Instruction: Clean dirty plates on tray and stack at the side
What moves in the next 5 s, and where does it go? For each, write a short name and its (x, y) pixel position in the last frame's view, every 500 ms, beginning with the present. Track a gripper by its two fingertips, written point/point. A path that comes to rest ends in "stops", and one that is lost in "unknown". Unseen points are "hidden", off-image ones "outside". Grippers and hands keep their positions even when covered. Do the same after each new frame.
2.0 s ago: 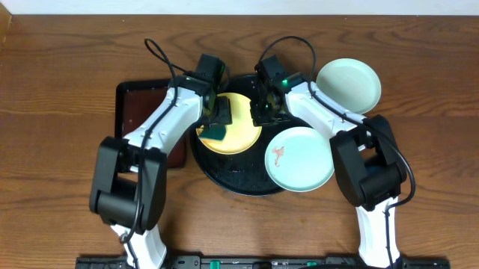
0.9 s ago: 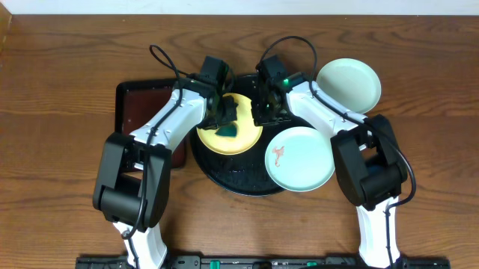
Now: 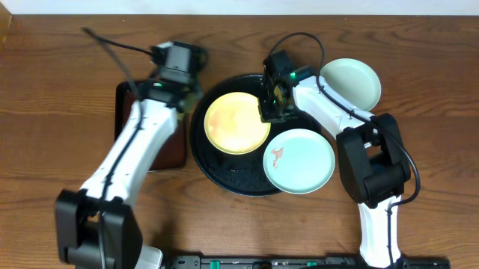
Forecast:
yellow plate: (237, 123) (257, 93) (250, 81) (259, 76) (269, 74) (297, 78) (325, 83) (347, 86) stops
green and yellow sponge: (184, 99) (145, 102) stops
robot's left gripper: (167, 82)/(170, 81) (134, 96)/(137, 95) (136, 97)/(138, 96) stops
robot's right gripper: (269, 116)/(269, 116) (282, 74)/(282, 74) (258, 62)/(258, 62) (263, 59)/(263, 59) (303, 69)/(303, 69) (395, 81)/(395, 81) (383, 92)/(383, 92) (363, 94)/(380, 105) (320, 125)/(360, 136) (317, 159)/(349, 169) (318, 170)/(335, 176)

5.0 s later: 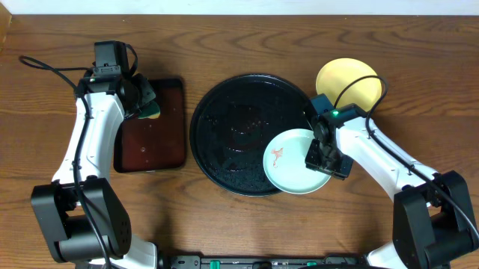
pale mint plate: (299, 161) (281, 143) (264, 129) (251, 129) (250, 127) (251, 126) (251, 126) stops
green and yellow sponge: (146, 105) (146, 105) (149, 104) (164, 104) (196, 112) (230, 120) (241, 126) (235, 117) (243, 105) (249, 121) (235, 116)
robot's left gripper: (137, 98)/(139, 97) (137, 98)/(139, 97) (137, 98)/(139, 97) (159, 96)/(161, 95) (211, 103)/(213, 103) (248, 113)/(250, 113) (232, 122)/(234, 122) (215, 111)/(216, 111) (240, 98)/(242, 98) (242, 115)/(244, 114) (220, 107)/(221, 107)
robot's right gripper: (318, 170)/(335, 176) (322, 170)/(322, 170) (297, 122)/(297, 122) (281, 125)/(281, 125) stops

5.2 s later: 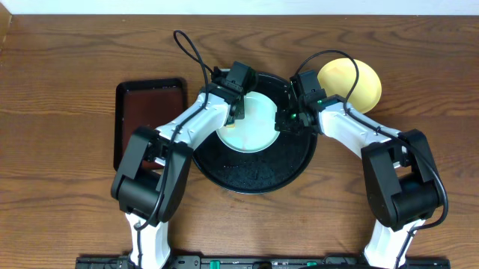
pale mint plate: (248, 122) (261, 111) (264, 81) (265, 64) (269, 71) (298, 73) (327, 71) (356, 68) (351, 79) (349, 86) (349, 86)
green and yellow sponge: (230, 114) (171, 97) (143, 105) (151, 121) stops
robot's left gripper: (217, 104)/(219, 104) (140, 71)/(142, 71) (133, 103)/(135, 102) (138, 119)/(152, 112) (124, 117)/(149, 105) (120, 113)/(146, 100) stops
robot's right gripper: (280, 124)/(280, 124) (295, 98)/(295, 98) (289, 62)/(289, 62) (281, 52)/(281, 52) (285, 59)/(285, 59) (320, 67)/(320, 67) (392, 84)/(392, 84) (381, 86)/(382, 88) (374, 87)/(387, 98) (375, 102)/(395, 114) (326, 141)/(368, 150)

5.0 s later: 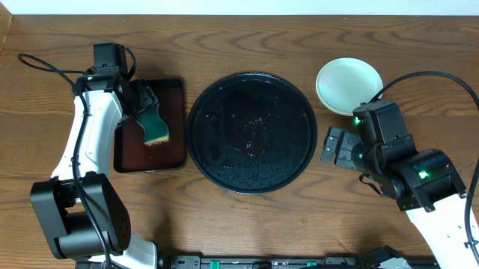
robot's left gripper: (120, 113)/(146, 100) (120, 113)/(146, 100) (120, 113)/(146, 100) (120, 113)/(146, 100) (120, 113)/(146, 100) (120, 113)/(146, 100) (120, 113)/(146, 100) (120, 113)/(146, 100) (112, 113)/(139, 101) (108, 114)/(136, 101) (100, 126)/(136, 112)
robot's right gripper: (326, 141)/(368, 150) (333, 143)/(377, 151) (360, 136)/(401, 140) (354, 147)/(394, 145) (354, 148)/(394, 148) (354, 152)/(394, 153) stops

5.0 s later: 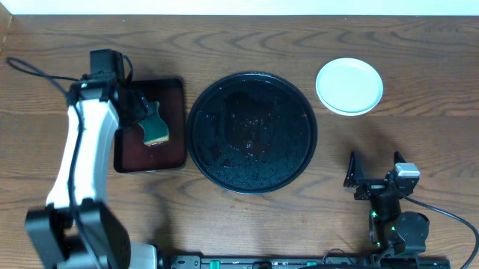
robot's left gripper: (100, 126)/(136, 112) (97, 137)/(137, 130) (96, 154)/(138, 147) (111, 156)/(152, 155) (108, 150)/(150, 147) (109, 152)/(151, 148) (112, 155)/(153, 152) stops

